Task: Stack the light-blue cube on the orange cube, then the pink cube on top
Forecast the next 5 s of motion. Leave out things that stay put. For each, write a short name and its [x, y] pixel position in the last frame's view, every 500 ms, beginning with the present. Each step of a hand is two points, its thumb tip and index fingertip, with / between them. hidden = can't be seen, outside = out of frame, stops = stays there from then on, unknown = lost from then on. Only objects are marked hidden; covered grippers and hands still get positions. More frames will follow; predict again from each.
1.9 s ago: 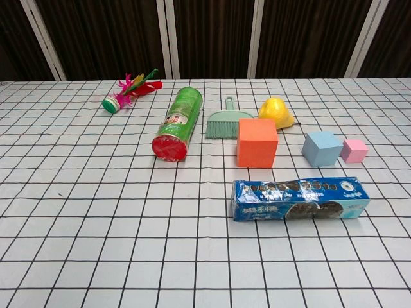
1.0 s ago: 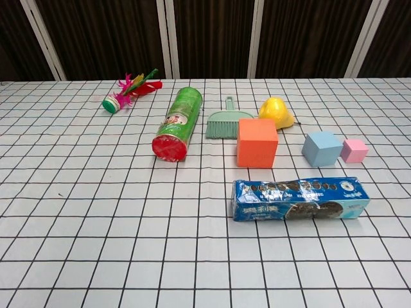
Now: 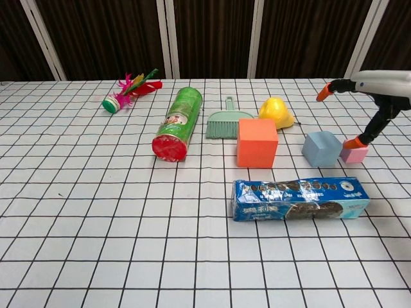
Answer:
light-blue cube: [322, 149] [322, 149] [322, 149] [323, 149] [323, 145] [317, 120] [292, 102] [273, 97] [272, 102] [264, 110] [259, 114]
robot hand with orange fingertips: [344, 146]/[318, 100] [335, 154]/[313, 120] [331, 161]/[312, 132] [326, 160]/[313, 135] [324, 153]/[316, 131] [319, 129]/[308, 104] [290, 111]/[281, 85] [268, 104]/[264, 80] [267, 109]/[264, 85] [258, 118]/[256, 94] [253, 121]/[251, 98]

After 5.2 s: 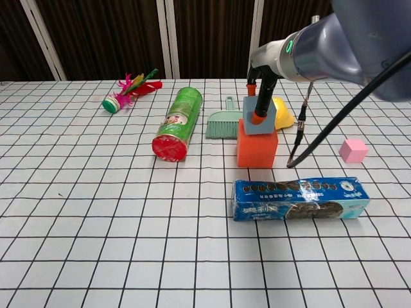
robot hand with orange fingertips: [254, 122]/[252, 99] [254, 121]/[252, 99] [252, 122]/[251, 99] [253, 124]/[251, 101] [254, 124]/[252, 101] [255, 125]/[253, 102] [256, 125]/[253, 103] [259, 122]/[251, 99] [260, 120]/[249, 97] [262, 122]/[249, 98] [268, 126]/[252, 99]

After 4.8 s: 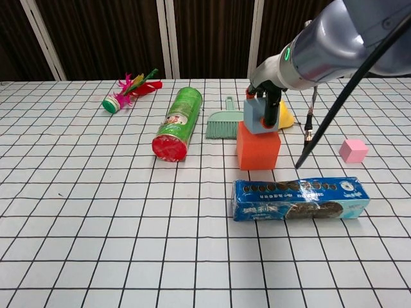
robot hand with orange fingertips: [265, 124]/[250, 98] [273, 128]/[254, 99] [307, 117]/[284, 87] [361, 118]/[332, 83] [389, 142]/[352, 97] [378, 160]/[342, 118] [361, 161]/[337, 131] [361, 158]/[346, 137] [359, 157]/[348, 140] [358, 156]/[350, 142] [360, 154]/[353, 142]

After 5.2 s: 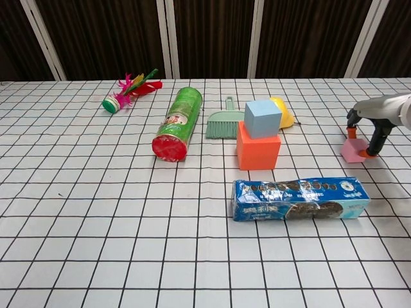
pink cube: [354, 151] [356, 142] [363, 96] [324, 92] [287, 96] [268, 92] [262, 94] [261, 96] [262, 94] [265, 96] [265, 98]
robot hand with orange fingertips: [360, 154]/[353, 141] [362, 146]/[354, 132] [369, 98]/[360, 85] [330, 93]/[321, 79] [291, 97]/[283, 83] [271, 93]/[265, 79] [265, 94]/[259, 81] [264, 96]/[258, 83] [265, 94]/[260, 81] [268, 95]/[262, 83] [268, 97]/[262, 85]

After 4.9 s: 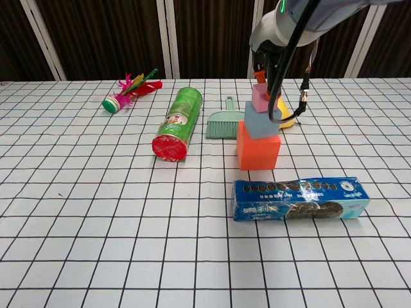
robot hand with orange fingertips: [268, 97]/[262, 85] [269, 98]/[263, 85] [268, 98]/[262, 85] [269, 97]/[261, 83] [272, 105]/[263, 85] [272, 105]/[263, 85] [274, 107]/[251, 65] [327, 109]/[299, 68] [396, 117]/[371, 73] outside outside

